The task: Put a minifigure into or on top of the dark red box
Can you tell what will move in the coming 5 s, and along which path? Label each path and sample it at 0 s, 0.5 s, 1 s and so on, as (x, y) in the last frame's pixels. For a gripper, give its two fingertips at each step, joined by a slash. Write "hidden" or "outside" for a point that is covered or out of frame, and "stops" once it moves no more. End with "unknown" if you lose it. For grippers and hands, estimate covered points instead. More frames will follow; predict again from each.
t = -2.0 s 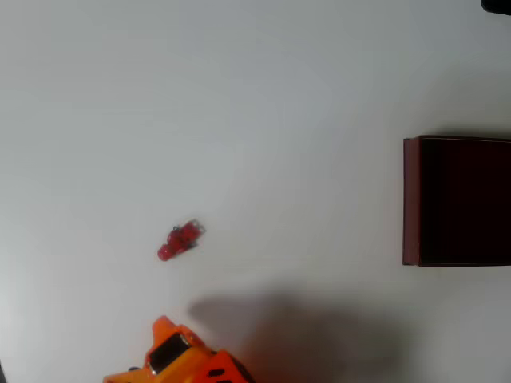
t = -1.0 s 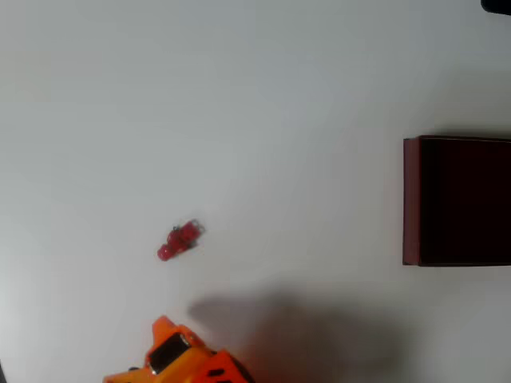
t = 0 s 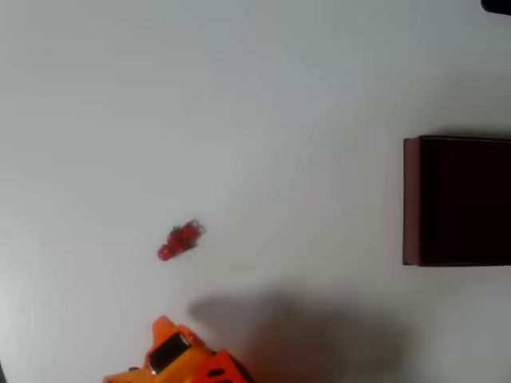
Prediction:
gripper: (167, 321)/(167, 321) (167, 321)/(167, 321) (162, 321)/(157, 312) (165, 329)/(175, 310) (167, 321)/(198, 299) (178, 317)/(215, 320) (159, 276)/(189, 292) (160, 261)/(188, 281) (151, 249)/(180, 270) (165, 236)/(196, 256) (181, 222)/(213, 241)

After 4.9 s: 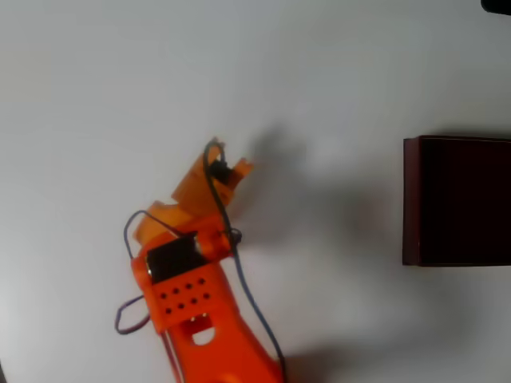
gripper: (179, 223)/(211, 243) (184, 222)/(215, 241) (180, 219)/(211, 238) (203, 225)/(232, 245) (176, 224)/(200, 249) (187, 209)/(209, 236) (193, 223)/(211, 250) (185, 229)/(201, 253) (184, 227)/(197, 245) (185, 226)/(193, 237) (201, 242)/(207, 249)

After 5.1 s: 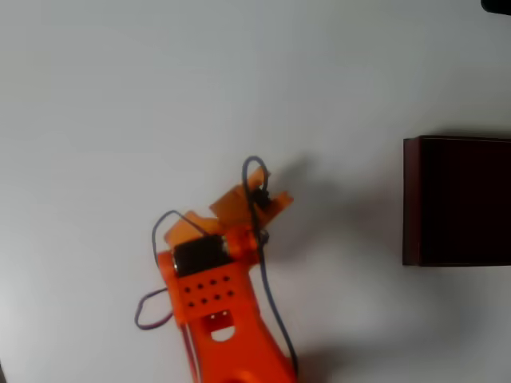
gripper: (208, 246)/(215, 253) (239, 242)/(247, 248) (302, 199)/(312, 198) (389, 199)/(399, 196) (427, 175)/(437, 171) (446, 174)/(455, 170) (451, 183)/(470, 176) (407, 198)/(437, 184) (278, 233)/(299, 207) (250, 260)/(261, 237) (243, 281)/(245, 274)

